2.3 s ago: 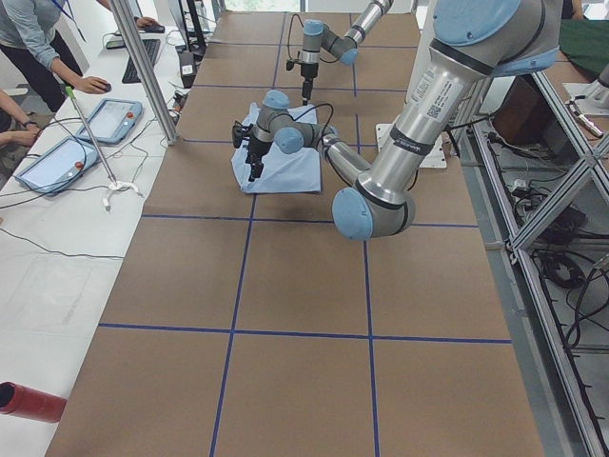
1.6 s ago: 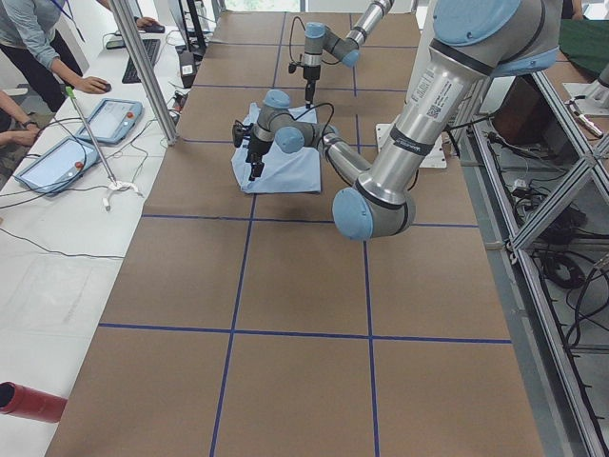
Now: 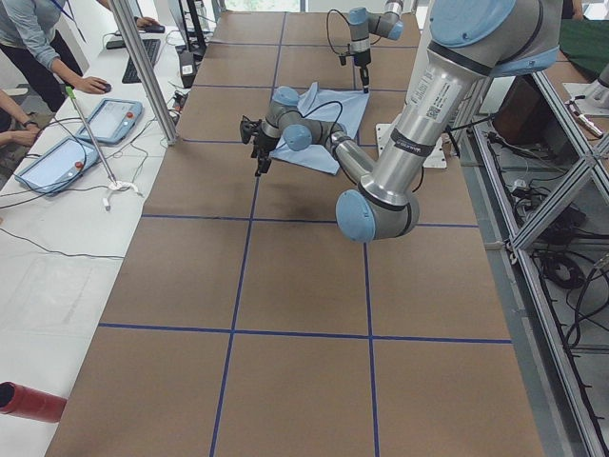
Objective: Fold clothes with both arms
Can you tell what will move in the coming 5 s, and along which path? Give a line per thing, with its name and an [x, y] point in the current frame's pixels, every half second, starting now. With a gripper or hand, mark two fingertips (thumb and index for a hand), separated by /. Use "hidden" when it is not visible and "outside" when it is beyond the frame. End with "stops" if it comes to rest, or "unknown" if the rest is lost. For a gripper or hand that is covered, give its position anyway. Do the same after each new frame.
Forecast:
light blue shirt: [322, 128] [329, 124] [337, 121] [336, 121] [336, 121] [336, 121] [336, 121] [335, 121] [331, 122] [320, 126] [299, 136]
robot's left gripper: [258, 176]/[255, 159] [269, 169]/[266, 152] [300, 163]/[294, 145] [343, 164]/[330, 149] [353, 166]/[340, 154] [350, 167]/[340, 158] [347, 165]/[344, 162] [346, 161]/[345, 161] [319, 150]/[318, 150] [279, 155]/[278, 155] [236, 163]/[236, 163]
robot's right gripper: [372, 94]/[372, 94] [394, 93]/[391, 90] [366, 90]/[364, 85] [339, 79]/[339, 76] [335, 79]/[335, 76] stops

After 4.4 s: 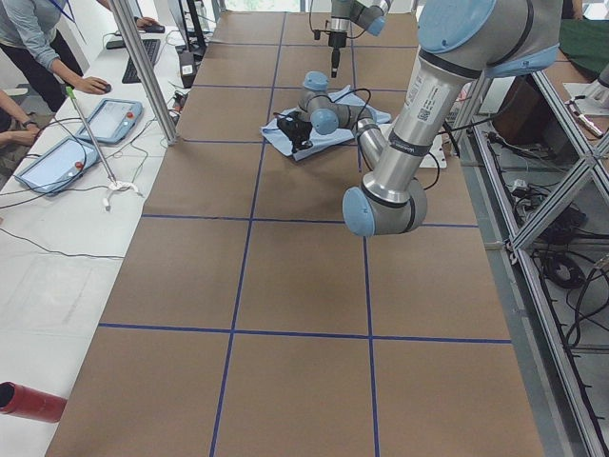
light blue shirt: [325, 124] [304, 133] [282, 143] [274, 146] stops
robot's left gripper: [289, 153]/[289, 153] [246, 163]/[245, 163] [216, 156]/[216, 156] [209, 162]/[207, 156] [220, 165]/[217, 146] [240, 165]/[238, 145] [253, 168]/[252, 148] [258, 174]/[256, 154] stops
robot's right gripper: [334, 79]/[334, 77] [333, 80]/[333, 77] [331, 81]/[331, 78] [329, 82]/[329, 79] [322, 89]/[323, 85] [318, 107]/[316, 98] [331, 124]/[324, 112] [337, 134]/[328, 122] [333, 132]/[327, 124] stops

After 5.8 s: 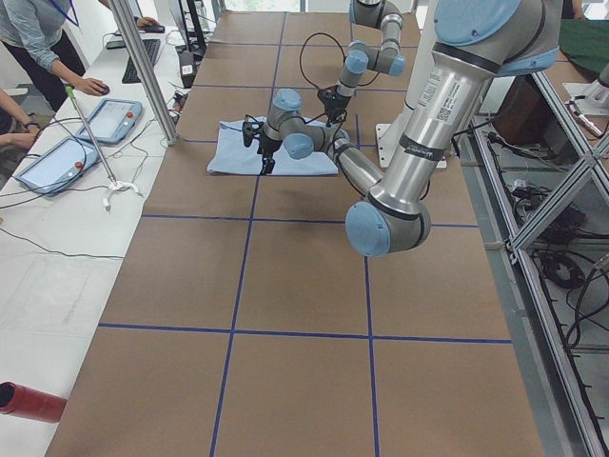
hand on the left: [101, 84]/[108, 89] [101, 84]/[108, 89] [101, 84]/[108, 89] [101, 84]/[108, 89] [101, 84]/[108, 89] [101, 84]/[108, 89] [115, 66]/[121, 72] [127, 53]/[133, 59] [127, 61]/[133, 67] [124, 69]/[130, 75] [115, 74]/[122, 80]
robot's left gripper: [262, 175]/[260, 155] [262, 173]/[260, 154] [262, 172]/[260, 153] [262, 172]/[260, 153] [268, 168]/[266, 148] [312, 157]/[303, 138] [337, 166]/[324, 152] [345, 169]/[333, 156] [347, 170]/[335, 158] stops
robot's right gripper: [330, 129]/[328, 127] [322, 122]/[322, 122] [331, 118]/[331, 118] [327, 111]/[327, 108] [318, 108]/[317, 98] stops

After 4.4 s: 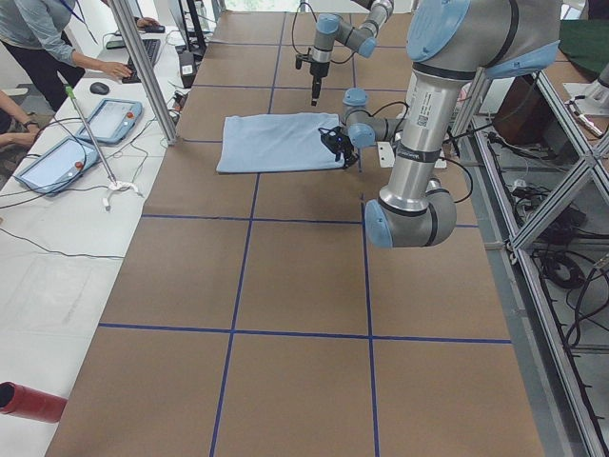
hand on the left: [127, 68]/[132, 73] [117, 73]/[124, 79] [108, 78]/[115, 84] [101, 83]/[108, 89] [101, 83]/[108, 89] [101, 83]/[108, 89] [106, 73]/[113, 78] [114, 58]/[121, 62] [118, 62]/[125, 66] [122, 68]/[129, 72] [118, 73]/[124, 78]
robot's left gripper: [346, 169]/[337, 160] [346, 168]/[339, 161] [346, 168]/[340, 161] [343, 163]/[342, 163] [343, 157]/[343, 157] stops
robot's right gripper: [314, 107]/[315, 98] [314, 107]/[315, 98] [314, 107]/[315, 98] [315, 107]/[315, 98] [322, 111]/[323, 103] [330, 119]/[337, 111] [332, 122]/[339, 112] [332, 124]/[339, 114] [332, 125]/[339, 115] [333, 125]/[338, 117] [335, 123]/[335, 122]

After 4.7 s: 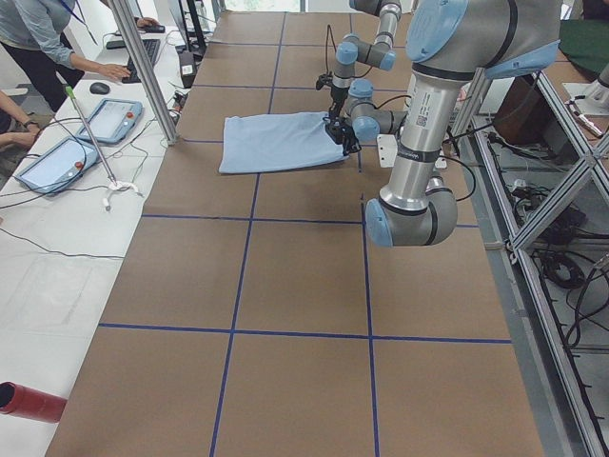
light blue shirt: [281, 142] [289, 143] [297, 143] [303, 144] [305, 146] [306, 147] [301, 148] [295, 148] stops
hand on the left: [124, 70]/[130, 74] [115, 75]/[121, 80] [106, 81]/[112, 86] [101, 84]/[108, 89] stops
hand on the right: [149, 26]/[159, 24] [149, 26]/[159, 24] [149, 26]/[159, 24] [149, 26]/[159, 24] [149, 26]/[159, 24] [149, 26]/[159, 24] [149, 26]/[159, 24] [149, 26]/[159, 24] [133, 37]/[141, 37] [122, 44]/[129, 46] [130, 38]/[137, 38]
robot's left gripper: [345, 155]/[345, 155] [345, 155]/[345, 155] [353, 151]/[353, 151] [375, 140]/[375, 139] [368, 140]/[368, 140] [343, 144]/[342, 144] [322, 149]/[322, 149] [289, 158]/[289, 157] [264, 171]/[259, 159] [255, 172]/[251, 154] [255, 172]/[251, 154]
robot's right gripper: [334, 124]/[337, 120] [334, 123]/[335, 122] [336, 118]/[336, 118] [361, 109]/[361, 109] [357, 111]/[357, 111] [322, 112]/[323, 111] [303, 116]/[304, 116] [283, 123]/[284, 123] [257, 121]/[266, 115] [255, 117]/[264, 108] [277, 128]/[282, 115]

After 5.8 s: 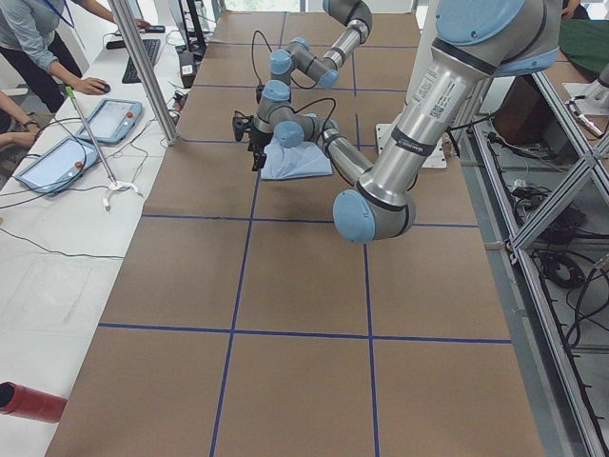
hand on the left: [101, 83]/[108, 89] [101, 83]/[108, 89] [101, 83]/[109, 88] [110, 72]/[118, 77] [120, 61]/[127, 66] [121, 58]/[128, 63] [113, 63]/[120, 69] [107, 68]/[114, 73] stops
robot's left gripper: [254, 171]/[251, 152] [254, 169]/[251, 150] [248, 167]/[246, 148] [212, 192]/[218, 171] [175, 239]/[194, 217] [197, 299]/[222, 273] [215, 342]/[238, 314] [225, 341]/[242, 309] [239, 318]/[250, 287] stops
robot's right gripper: [283, 130]/[283, 115] [270, 121]/[271, 106] [254, 103]/[255, 89] [248, 66]/[248, 55] [264, 24]/[261, 16] [290, 5]/outside [303, 4]/outside [302, 6]/outside [299, 9]/[299, 2] stops

